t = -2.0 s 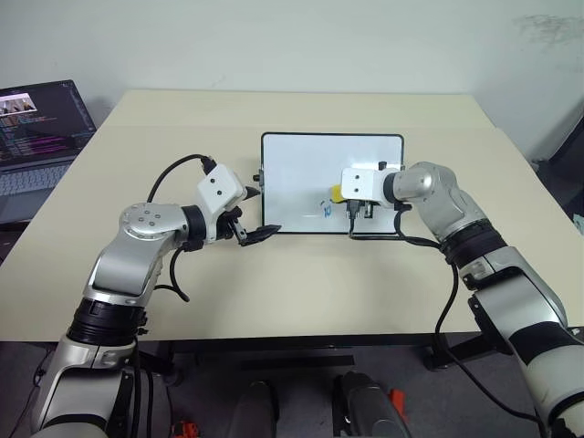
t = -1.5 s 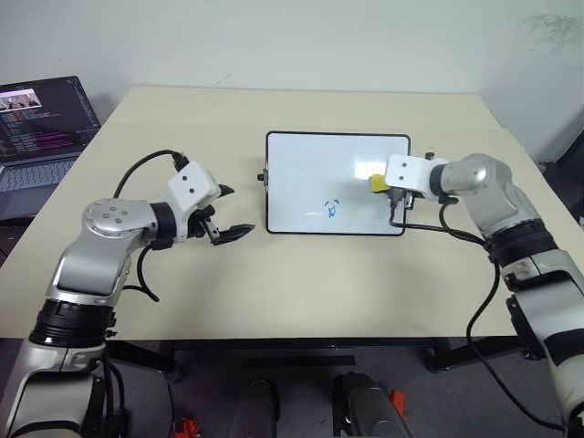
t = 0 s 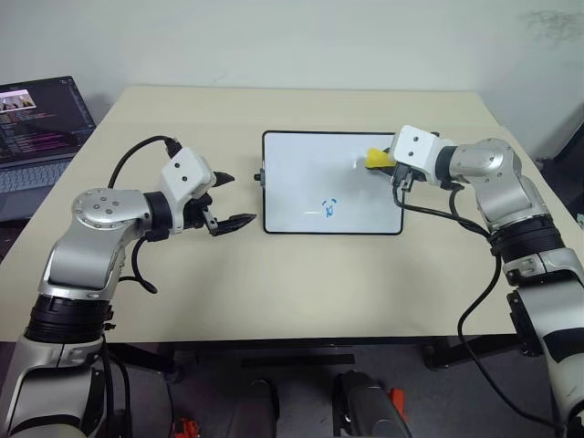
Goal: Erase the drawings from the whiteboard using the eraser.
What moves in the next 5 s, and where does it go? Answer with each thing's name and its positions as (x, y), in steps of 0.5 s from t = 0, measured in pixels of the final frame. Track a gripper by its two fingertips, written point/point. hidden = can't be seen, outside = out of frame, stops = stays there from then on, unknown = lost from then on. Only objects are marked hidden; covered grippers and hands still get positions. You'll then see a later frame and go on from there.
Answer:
yellow and black eraser: (380, 160) (374, 161) (370, 166) (358, 191) (354, 200) (334, 224) (342, 188) (337, 221) (342, 189) (328, 216) (336, 200)
left gripper: (235, 179)/(256, 215) (235, 179)/(256, 215) (235, 183)/(257, 220) (242, 203)/(261, 238) (257, 212)/(276, 245) (262, 212)/(280, 245) stops
right gripper: (369, 168)/(378, 152) (363, 169)/(372, 152) (360, 175)/(368, 158) (350, 200)/(356, 184) (350, 208)/(355, 192) (334, 232)/(336, 215) (339, 196)/(345, 181) (336, 229)/(338, 213) (341, 197)/(345, 182) (328, 224)/(330, 208) (335, 209)/(338, 192)

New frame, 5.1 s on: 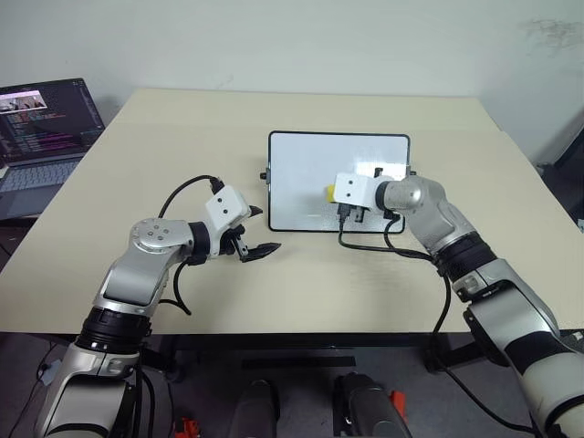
yellow and black eraser: (339, 194) (350, 202) (352, 212) (386, 179) (380, 159) (421, 166) (461, 176) (503, 228) (517, 243) stops
left gripper: (264, 211)/(281, 245) (264, 211)/(281, 244) (262, 211)/(280, 244) (245, 193)/(264, 229) (247, 175)/(267, 214) (243, 174)/(264, 213) (248, 177)/(268, 215) (304, 203)/(318, 243) (310, 203)/(324, 242) (309, 203)/(323, 242) (292, 194)/(308, 233)
right gripper: (338, 203)/(341, 186) (348, 210)/(352, 194) (349, 219)/(353, 203) (378, 187)/(385, 171) (368, 167)/(378, 151) (405, 171)/(421, 159) (443, 177)/(464, 170) (488, 224)/(509, 221) (502, 235)/(524, 235) (501, 242)/(535, 233) (498, 228)/(541, 220)

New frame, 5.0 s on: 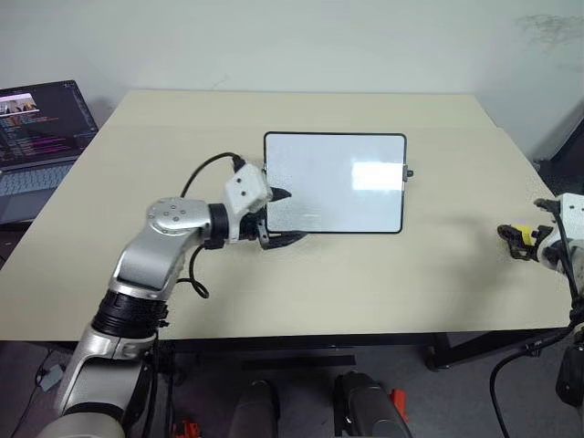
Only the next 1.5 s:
left gripper: (292, 194)/(308, 233) (219, 165)/(251, 187) (177, 169)/(218, 175) (173, 181)/(216, 183)
right gripper: (498, 228)/(541, 220) (470, 213)/(513, 209) (434, 209)/(473, 209) (433, 204)/(471, 211)

